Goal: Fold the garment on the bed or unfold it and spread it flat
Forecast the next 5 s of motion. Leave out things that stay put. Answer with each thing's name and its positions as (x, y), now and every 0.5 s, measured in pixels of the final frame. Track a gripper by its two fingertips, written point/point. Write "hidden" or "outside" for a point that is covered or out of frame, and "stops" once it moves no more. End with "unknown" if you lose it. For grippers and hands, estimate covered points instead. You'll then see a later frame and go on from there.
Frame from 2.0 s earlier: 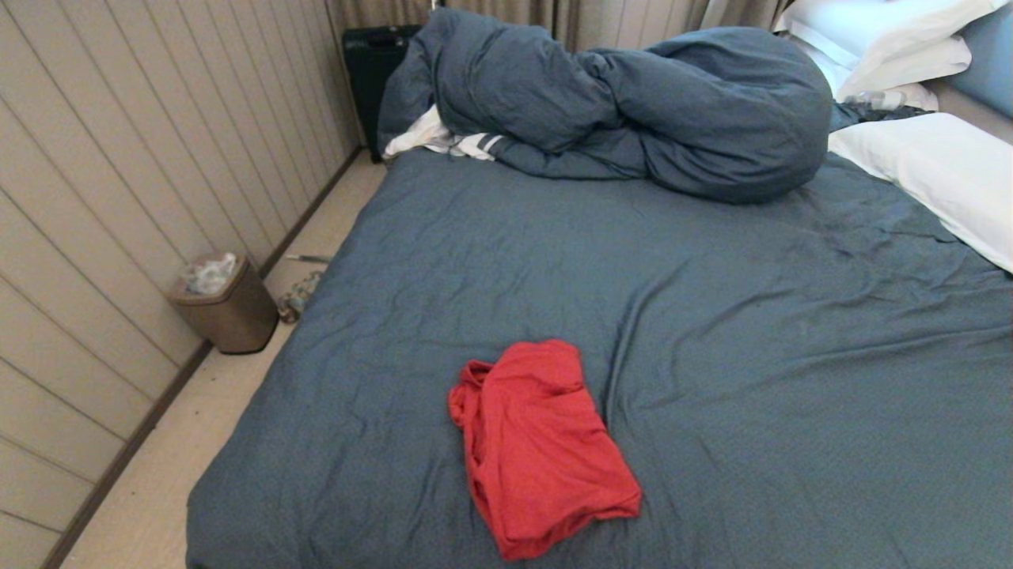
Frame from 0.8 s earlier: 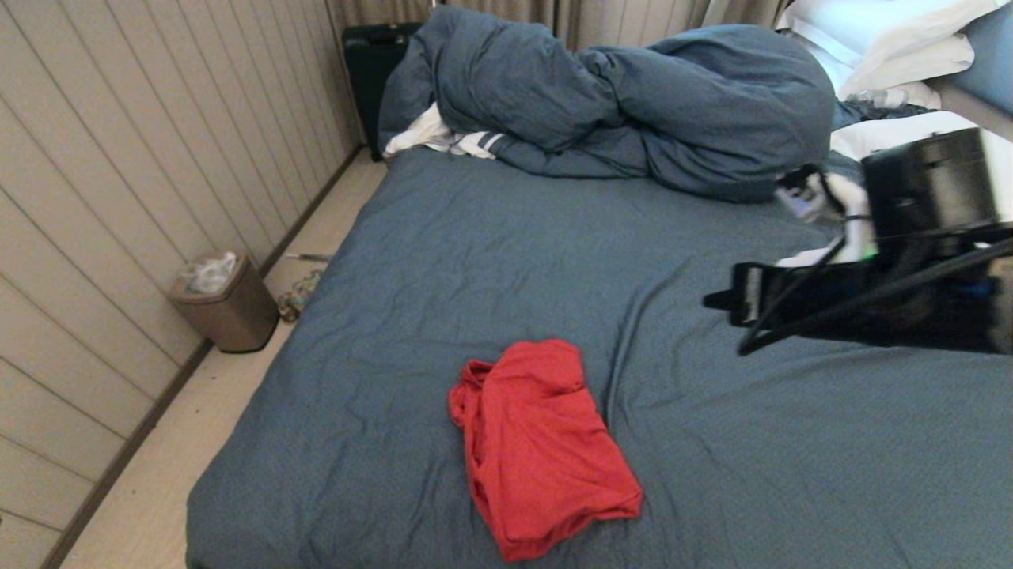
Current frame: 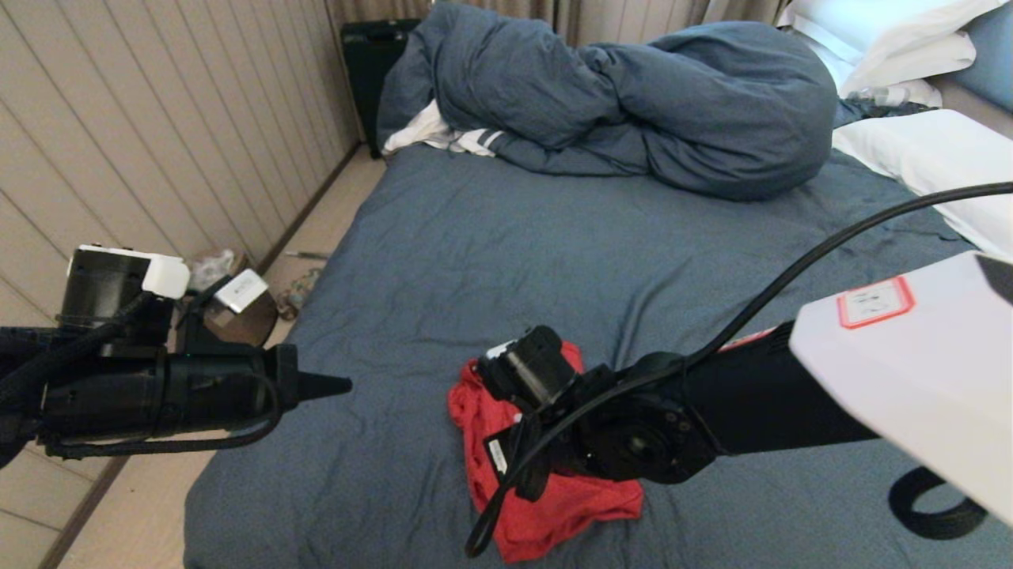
red T-shirt: (538, 449) (538, 448) (539, 444) (541, 432) (541, 434) (537, 441) (537, 442) (537, 443) (540, 439) (555, 426) (586, 410)
robot's left gripper: (345, 383)/(346, 383) (350, 403)/(351, 402) (347, 402)/(347, 401) (347, 403)/(348, 403) (347, 404)/(348, 403) (347, 406)/(348, 405) (348, 408)/(349, 407) (348, 408)/(349, 407) (348, 411)/(349, 411) (353, 414)/(353, 414) (358, 419)/(359, 418)
robot's right gripper: (490, 454)/(529, 433) (480, 474)/(512, 455) (509, 432)/(512, 431) (544, 370)/(547, 369) (534, 375)/(561, 365) (500, 417)/(553, 390) (475, 458)/(532, 424) (502, 437)/(506, 435) (503, 406)/(508, 404) (610, 333)/(614, 332) (723, 328)/(728, 328)

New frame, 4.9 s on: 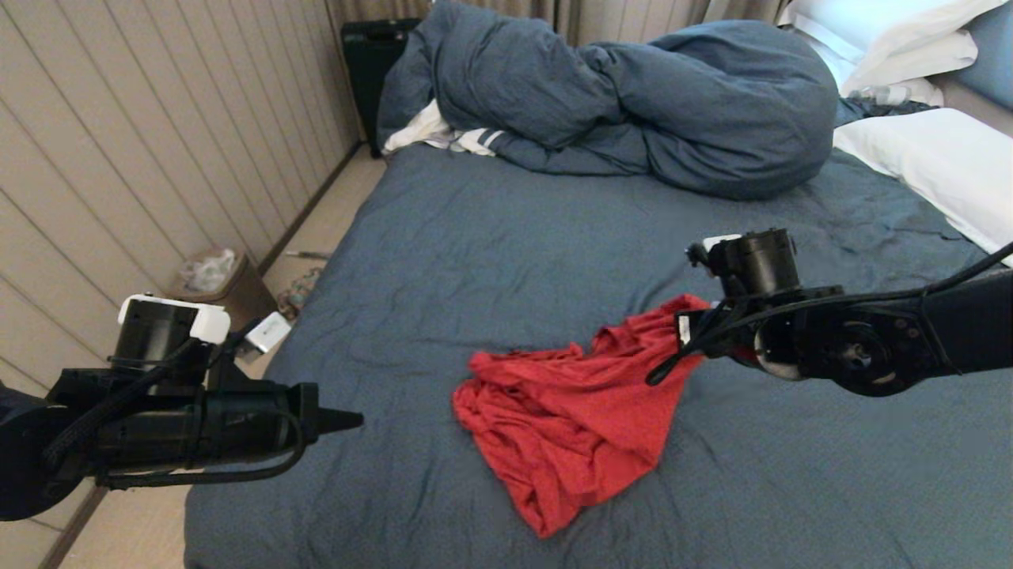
red T-shirt: (578, 409) (608, 411) (609, 412) (609, 413) (609, 413) (609, 413) (609, 412) (610, 411) (613, 406) (616, 395) (615, 397)
robot's left gripper: (357, 418)/(358, 418) (361, 421)/(362, 421) (361, 424)/(362, 424) (357, 422)/(358, 422) (356, 422)/(357, 422) (361, 428)/(361, 428) (372, 441)/(373, 441) (375, 447)/(376, 446) stops
robot's right gripper: (697, 321)/(701, 321) (744, 355)/(750, 355) (699, 333)/(747, 331) (617, 328)/(619, 327) (537, 353)/(563, 339) (504, 364)/(549, 339) (522, 354)/(532, 349) (568, 309)/(569, 308) (660, 254)/(663, 253) (705, 246)/(707, 245) (691, 262)/(719, 258)

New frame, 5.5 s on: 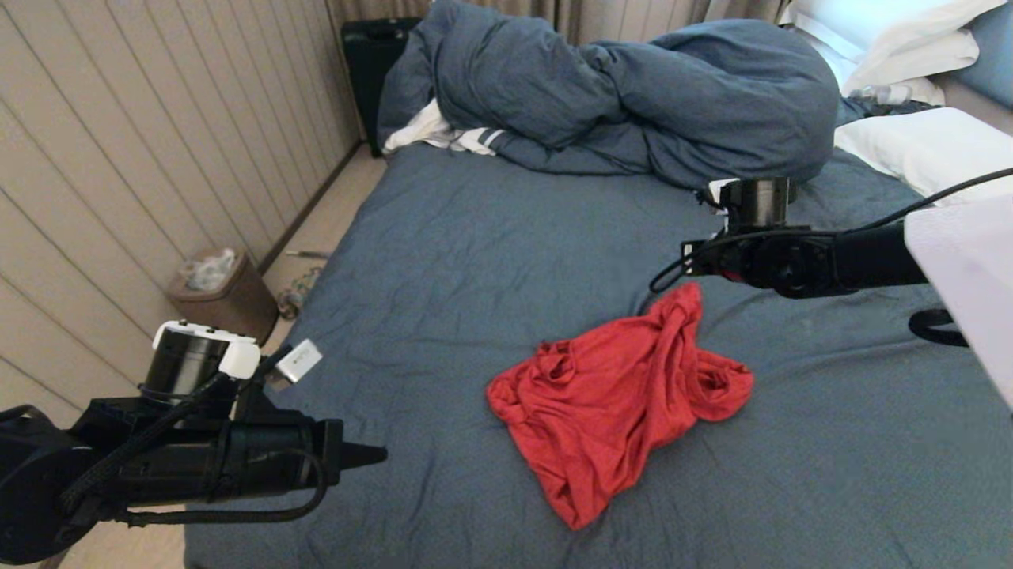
red T-shirt: (614, 398) (614, 398) (614, 398) (614, 398) (614, 398) (614, 397) (614, 395) (553, 399) (512, 403) stops
robot's left gripper: (381, 452)/(382, 452) (394, 449)/(395, 448) (463, 432)/(492, 420) (497, 433)/(550, 409) (497, 442)/(559, 421) (528, 444)/(552, 436) (516, 419)/(518, 418) (429, 416)/(431, 415) (371, 407)/(373, 407) (356, 423)/(397, 410) (354, 415)/(418, 392)
robot's right gripper: (685, 251)/(719, 248) (694, 276)/(696, 277) (704, 273)/(706, 273) (708, 253)/(710, 253) (706, 250)/(708, 251) (705, 246)/(707, 247) (700, 249)/(702, 249) (698, 253)/(700, 253) (697, 255)/(699, 255) (694, 254)/(696, 254) (644, 298)/(646, 298)

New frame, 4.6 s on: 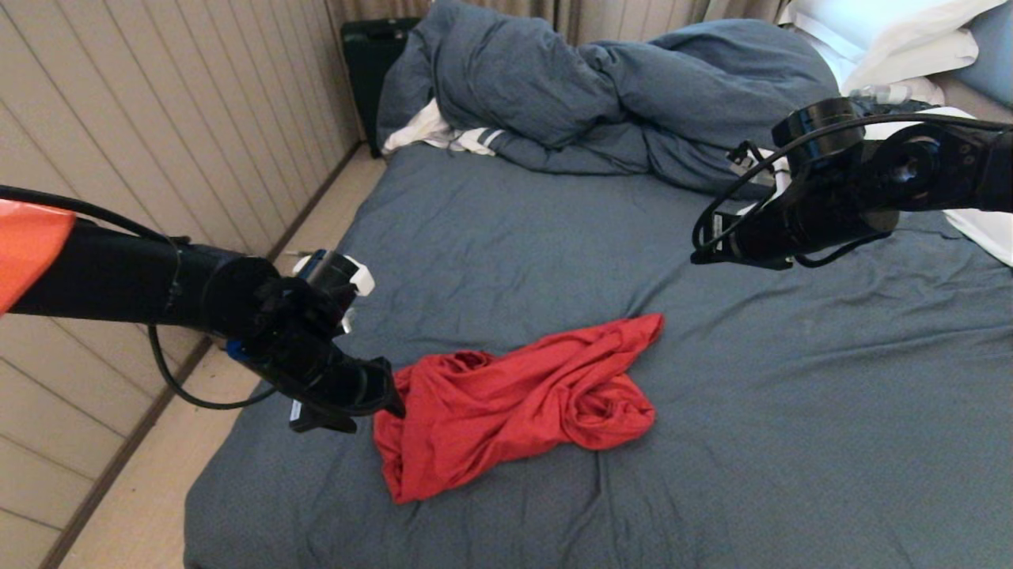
robot's left gripper: (352, 426)/(400, 412) (367, 405)/(432, 382) (435, 381)/(479, 370) (463, 360)/(464, 359) (454, 356)/(489, 348) (449, 364)/(500, 353) (475, 366)/(484, 364) (482, 364)/(483, 364) (502, 417)/(503, 417) (491, 421)/(497, 420) (446, 369)/(487, 355)
robot's right gripper: (689, 259)/(691, 259) (633, 308)/(634, 308) (609, 323)/(611, 323) (598, 323)/(600, 323) (596, 327)/(598, 327) (592, 330)/(594, 329) (592, 327)/(594, 327) (594, 323)/(595, 323) (598, 325)/(600, 325) (602, 321)/(604, 321) (602, 317)/(604, 317)

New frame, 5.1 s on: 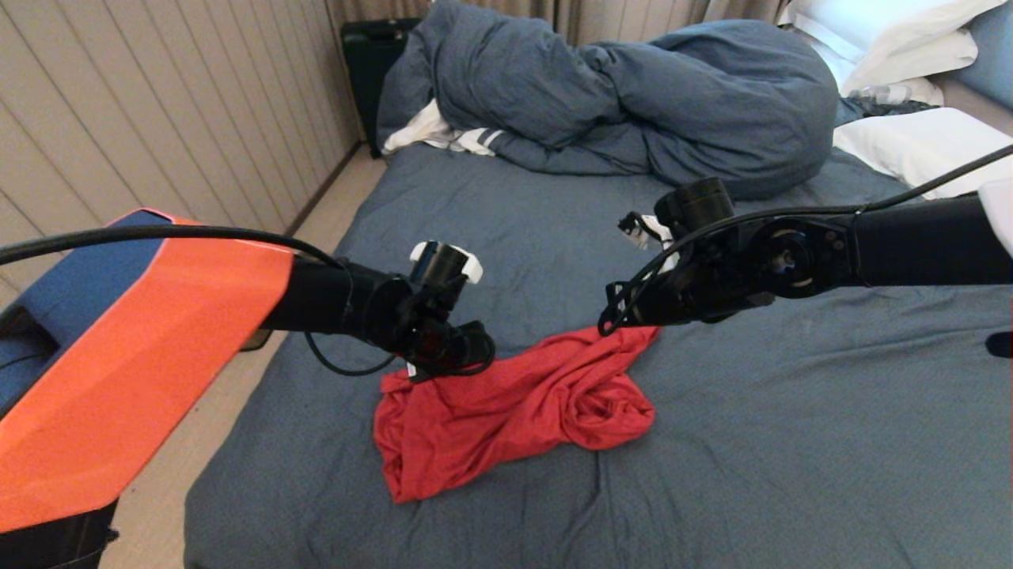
red T-shirt: (506, 405) (506, 405) (506, 405) (509, 414) (507, 442) (509, 464) (510, 474) stops
robot's left gripper: (445, 368)/(488, 354) (450, 378)/(486, 367) (474, 378)/(476, 377) (485, 418)/(487, 418) outside outside outside (459, 420)/(524, 422) (475, 378)/(476, 378) (473, 381)/(493, 379) (468, 384)/(512, 383)

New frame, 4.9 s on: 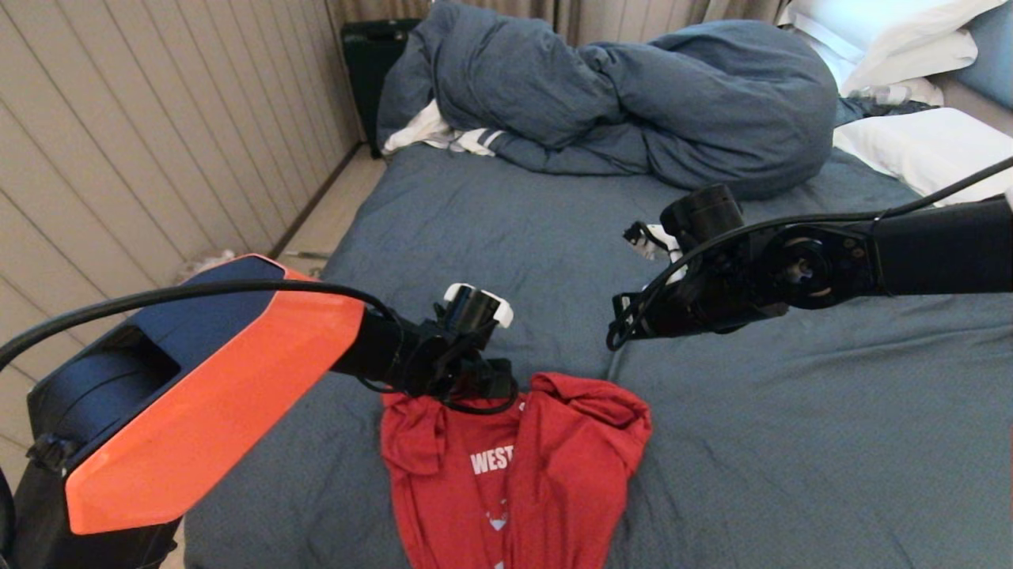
red T-shirt: (510, 476) (510, 476) (507, 462) (500, 452) stops
robot's left gripper: (467, 384)/(511, 382) (490, 384)/(490, 384) (455, 325)/(456, 325) (423, 298)/(424, 298) (412, 299)/(413, 298) stops
robot's right gripper: (610, 328)/(612, 327) (605, 325)/(606, 325) (603, 326)/(605, 326) (598, 330)/(600, 330) (552, 359)/(554, 358) (495, 392)/(497, 391) (509, 436)/(510, 435) (574, 495)/(576, 494) outside (674, 537)/(676, 536) (582, 425)/(592, 420)

